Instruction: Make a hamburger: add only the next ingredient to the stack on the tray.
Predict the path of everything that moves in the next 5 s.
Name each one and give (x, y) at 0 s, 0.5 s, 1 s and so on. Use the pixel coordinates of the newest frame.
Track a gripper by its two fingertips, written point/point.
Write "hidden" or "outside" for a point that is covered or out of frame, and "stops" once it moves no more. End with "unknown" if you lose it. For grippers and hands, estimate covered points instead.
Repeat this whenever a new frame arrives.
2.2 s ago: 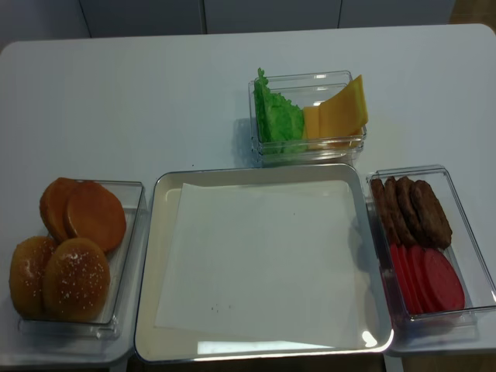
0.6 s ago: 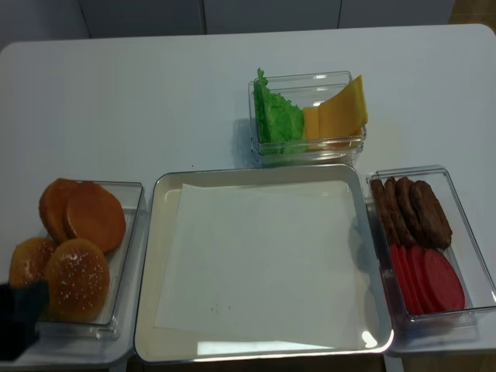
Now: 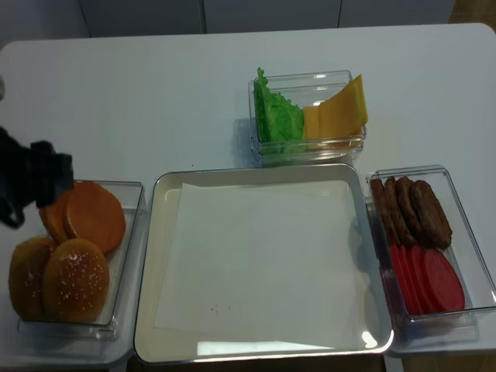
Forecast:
plain bottom bun: (65, 210) (65, 210) (65, 210) (65, 210) (65, 210) (64, 211) (55, 199) (32, 164) (9, 128) (100, 164) (194, 208)
plain bottom bun: (95, 217) (95, 217) (95, 217) (95, 217) (95, 217) (94, 217) (92, 220) (90, 226) (88, 232) stops
black robot gripper: (50, 199)/(68, 178) (43, 202)/(58, 189) (46, 208)/(63, 195) (44, 209)/(61, 195) (44, 210)/(61, 197) (47, 213)/(62, 202) (49, 212)/(60, 202) outside outside outside (188, 217)/(192, 199)

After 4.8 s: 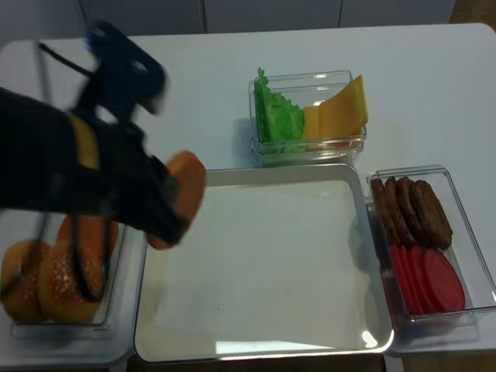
plain bottom bun: (177, 200) (221, 220) (259, 223) (263, 235) (264, 241) (266, 247) (267, 252) (269, 257) (270, 262) stops
black robot gripper: (168, 212)/(177, 192) (217, 226)/(214, 210) (264, 230)/(257, 215) (267, 240)/(260, 225) (268, 246)/(262, 230) (270, 252)/(263, 235) (274, 252)/(267, 234) (280, 247)/(271, 226) (286, 241)/(276, 218) (211, 241)/(210, 218) (129, 240)/(137, 218)

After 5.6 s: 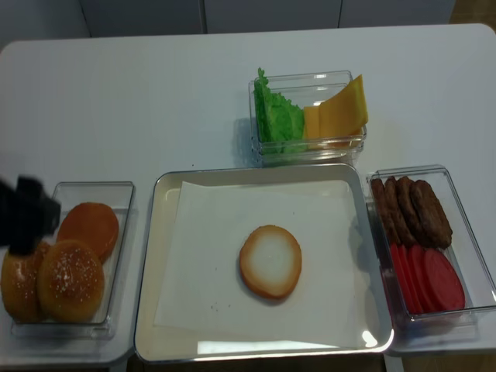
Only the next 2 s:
black robot gripper: (37, 239)/(56, 218) (0, 329)/(7, 312) outside outside outside

